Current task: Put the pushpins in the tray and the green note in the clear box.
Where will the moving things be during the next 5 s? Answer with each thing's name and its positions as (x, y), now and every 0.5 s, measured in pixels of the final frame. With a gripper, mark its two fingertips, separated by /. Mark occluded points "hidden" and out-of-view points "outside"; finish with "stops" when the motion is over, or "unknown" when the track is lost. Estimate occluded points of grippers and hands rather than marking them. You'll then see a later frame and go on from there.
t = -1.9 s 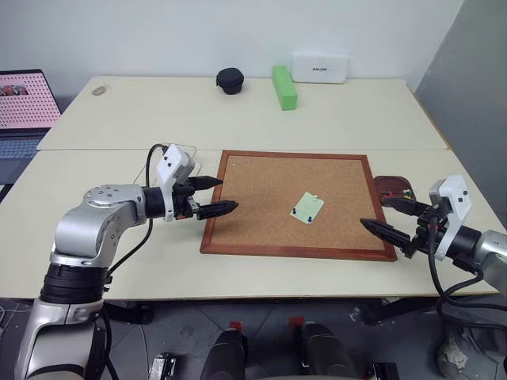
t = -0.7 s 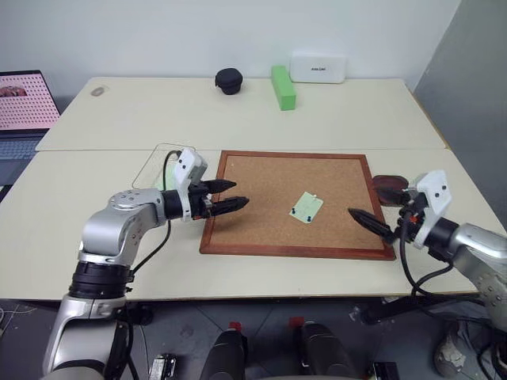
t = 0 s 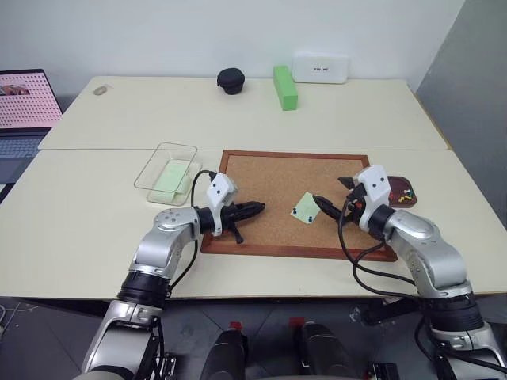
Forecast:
white pushpin: (314, 197) (314, 197) (313, 197) hidden hidden hidden hidden hidden hidden (383, 179) (383, 179)
left gripper: (265, 207)/(264, 204) (275, 214)/(273, 211) stops
right gripper: (312, 196)/(337, 178) (303, 197)/(326, 182) (299, 200)/(318, 187) (304, 195)/(317, 186) (310, 188)/(317, 183) (315, 185)/(318, 183) (365, 180)/(367, 178) (383, 179)/(386, 177) (375, 181)/(387, 175) (363, 187)/(382, 176) (317, 210)/(336, 192)

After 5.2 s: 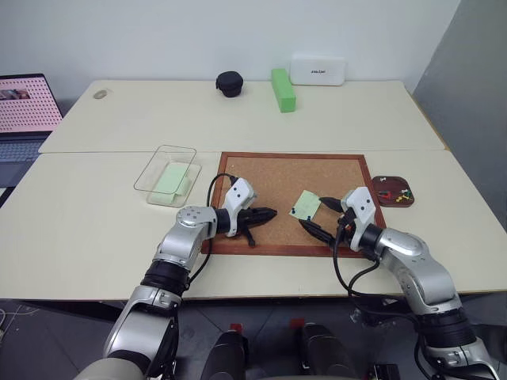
blue pushpin: (309, 218) (309, 218) hidden hidden hidden hidden hidden hidden (386, 184) stops
right gripper: (299, 219)/(318, 199) (295, 222)/(308, 207) (299, 214)/(301, 211) (303, 203)/(305, 200) (326, 184)/(328, 181) (341, 185)/(351, 178) (356, 187)/(374, 175) (353, 192)/(378, 176) (282, 216)/(302, 194) (276, 219)/(293, 199) (282, 212)/(289, 203)

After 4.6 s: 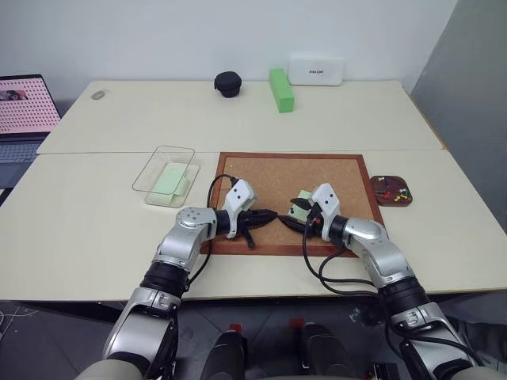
green paper note: (305, 206) (305, 205) (311, 200) (324, 189) (328, 184) (330, 177) (336, 170) (339, 170) hidden (333, 178) (321, 180)
left gripper: (278, 215)/(276, 212) (279, 215)/(277, 213) (280, 215)/(278, 213) (286, 208)/(282, 204) (296, 195)/(288, 190) (300, 191)/(290, 187) (304, 189)/(292, 183) (313, 183)/(300, 177) (312, 176)/(301, 171) (296, 167)/(290, 165) (304, 166)/(298, 164)
right gripper: (277, 216)/(290, 200) (283, 211)/(289, 203) (289, 200)/(291, 197) (297, 185)/(299, 182) (304, 176)/(305, 174) (310, 166)/(312, 163) (323, 155)/(325, 152) (317, 154)/(319, 150) (304, 164)/(306, 161) (313, 190)/(315, 186) (302, 198)/(304, 194)

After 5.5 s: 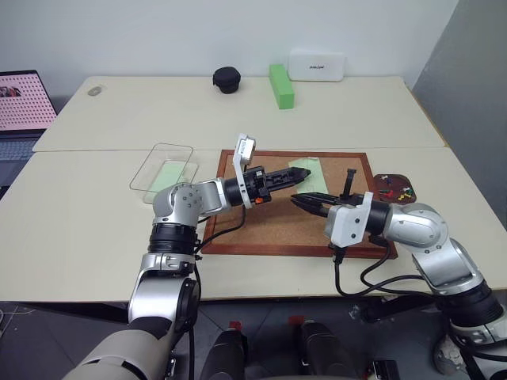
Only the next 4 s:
green paper note: (309, 177) (307, 185) (304, 195) (310, 201) (324, 203) (329, 206) (329, 205) (265, 154) (183, 166)
left gripper: (311, 172)/(303, 170) (309, 179)/(304, 178) (306, 189)/(303, 187) (313, 197)/(310, 195) (328, 202)/(325, 200) (333, 204)/(331, 202) (333, 203)/(330, 201) (267, 150)/(264, 148) (183, 149)/(175, 148)
right gripper: (290, 199)/(292, 196) (288, 194)/(290, 190) (286, 188)/(288, 183) (323, 182)/(324, 178) (382, 180)/(384, 177) (383, 181)/(390, 177) (376, 181)/(394, 174) (326, 181)/(351, 159) (276, 188)/(297, 157)

